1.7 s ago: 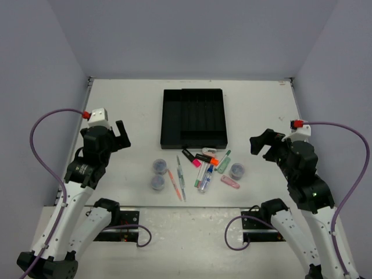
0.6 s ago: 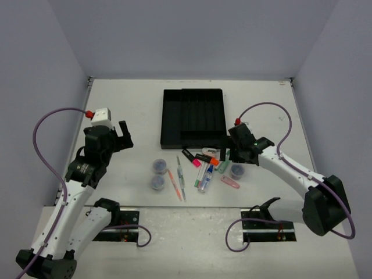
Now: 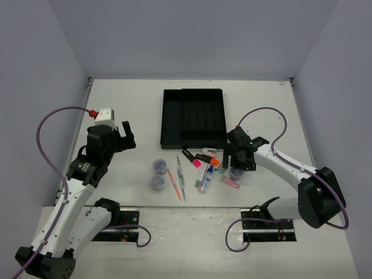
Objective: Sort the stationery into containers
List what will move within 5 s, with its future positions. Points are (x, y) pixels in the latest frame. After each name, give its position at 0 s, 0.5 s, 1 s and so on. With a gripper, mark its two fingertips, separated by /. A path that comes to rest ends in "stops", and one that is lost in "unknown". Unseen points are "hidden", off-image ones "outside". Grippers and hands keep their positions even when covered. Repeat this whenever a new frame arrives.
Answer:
clear paper clip tub: (237, 171) (222, 149) (208, 126) (191, 116) (170, 124) (171, 134) stops
clear paper clip tub: (160, 167) (160, 167) (160, 167) (160, 167) (160, 167) (160, 167) (160, 167) (160, 167) (160, 167) hidden (173, 106)
robot's left gripper: (110, 138)/(133, 135) (114, 137)/(136, 135) (114, 137)/(136, 135) (113, 136)/(135, 134) (112, 136)/(134, 134) (113, 136)/(135, 134) (134, 143)/(155, 143) (152, 163)/(171, 167) (152, 164)/(164, 166) (139, 126)/(154, 125) (165, 95)/(178, 95)
robot's right gripper: (226, 168)/(244, 170) (230, 172)/(243, 173) (227, 153)/(240, 154) (178, 110)/(189, 108) (166, 126)/(177, 122) (163, 135)/(179, 128) (181, 120)/(202, 114) (206, 140)/(227, 136) (205, 139)/(226, 135) (207, 138)/(228, 135) (209, 141)/(230, 138)

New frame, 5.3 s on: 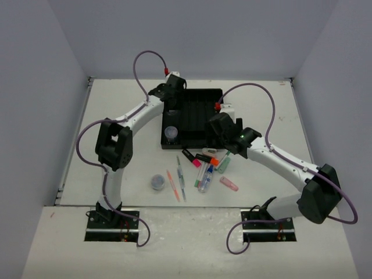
clear paper clip tub: (172, 109) (170, 118) stops
clear paper clip tub: (158, 183) (158, 183) (158, 183) (158, 183) (158, 183) (158, 183) (155, 173) (164, 118) (167, 93) (169, 101) (171, 107)
robot's left gripper: (166, 106)/(178, 106) (165, 118)/(177, 118) (160, 111)/(179, 111) (144, 131)/(165, 128) (147, 171)/(168, 171) (149, 179)/(168, 181) (148, 178)/(161, 179) (154, 117)/(167, 115) (160, 91)/(172, 90) (165, 99)/(176, 99) (161, 104)/(178, 103)

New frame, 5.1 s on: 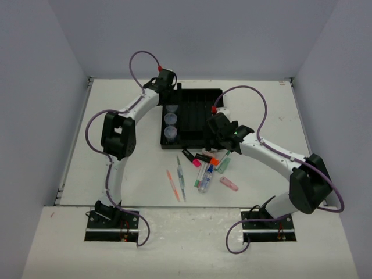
thin orange pen: (173, 185) (173, 185) (173, 185) (173, 185) (173, 185) (173, 185) (179, 152) (188, 101) (185, 109) (184, 115) (184, 115)
robot's left gripper: (161, 104)/(178, 104) (134, 100)/(155, 94) (111, 133)/(132, 126) (109, 141)/(131, 135) (110, 141)/(133, 136) stops
robot's right gripper: (210, 145)/(230, 142) (214, 140)/(234, 138) (210, 142)/(227, 141) (185, 170)/(193, 167) (171, 185)/(177, 182) (172, 187)/(174, 186) (172, 176)/(173, 176) (189, 100)/(189, 100) (186, 109)/(186, 109) (180, 110)/(189, 111) (178, 126)/(185, 124)

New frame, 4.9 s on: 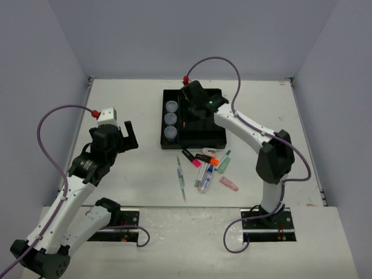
thin green pen: (181, 171) (181, 171) (181, 171) (181, 170) (185, 139) (187, 107) (184, 113) (181, 116) stops
robot's right gripper: (181, 119)/(190, 118) (177, 159)/(183, 158) (179, 169)/(183, 167) (180, 169)/(182, 169) (181, 159)/(182, 158) (186, 103)/(187, 103) (184, 106)/(185, 106) (180, 109)/(189, 109) (171, 133)/(180, 131) (175, 184)/(183, 181) (179, 184)/(180, 184)

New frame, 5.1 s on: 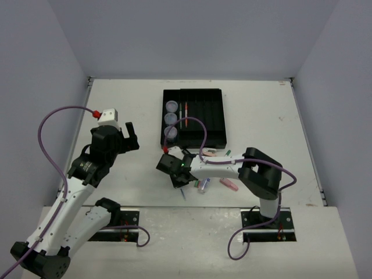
thin blue pen: (180, 184) (179, 138) (181, 105) (182, 111) stops
black highlighter with pink cap: (191, 158) (191, 158) (191, 158) (191, 158) (191, 158) (191, 158) (191, 158) (191, 158) (190, 159) (190, 146) (193, 124)
robot's right gripper: (179, 184)/(180, 184) (181, 132)/(181, 132) (182, 102)/(182, 102) (181, 109)/(185, 109) (184, 100)/(197, 101) (190, 137)/(208, 135) (197, 161)/(205, 158) (196, 161)/(202, 158) (190, 161)/(195, 159) (186, 164)/(189, 162) (185, 162)/(188, 160)

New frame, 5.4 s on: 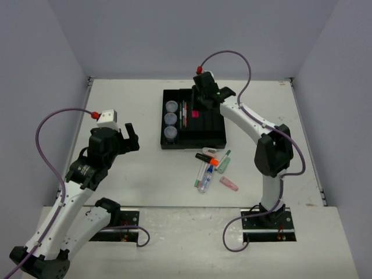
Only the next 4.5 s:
black highlighter with pink cap: (195, 105) (192, 109) (192, 116) (191, 121) (191, 121) (191, 121) (191, 121) (191, 121) (191, 121) hidden
black highlighter with orange cap: (207, 159) (207, 159) (207, 159) (207, 159) (207, 159) (207, 159) (205, 159) (200, 159) (198, 161) (197, 147)
clear spray bottle with blue top: (206, 179) (206, 179) (206, 179) (206, 179) (206, 179) (206, 179) (206, 179) (205, 182) (203, 188) (204, 188)
white marker with green cap: (200, 174) (200, 174) (200, 174) (200, 174) (200, 174) (200, 174) (200, 174) (199, 176) (195, 180) (195, 180)
white marker with pink cap: (203, 176) (203, 176) (203, 176) (203, 176) (203, 176) (203, 176) (203, 176) (201, 179) (198, 183) (198, 183)
robot's right gripper: (193, 108)/(197, 108) (191, 112)/(194, 112) (190, 116)/(195, 116) (190, 115)/(199, 115) (198, 155)/(202, 153) (201, 160)/(206, 157) (199, 160)/(205, 155) (195, 161)/(198, 159) (195, 160)/(196, 158) (194, 145)/(196, 143)

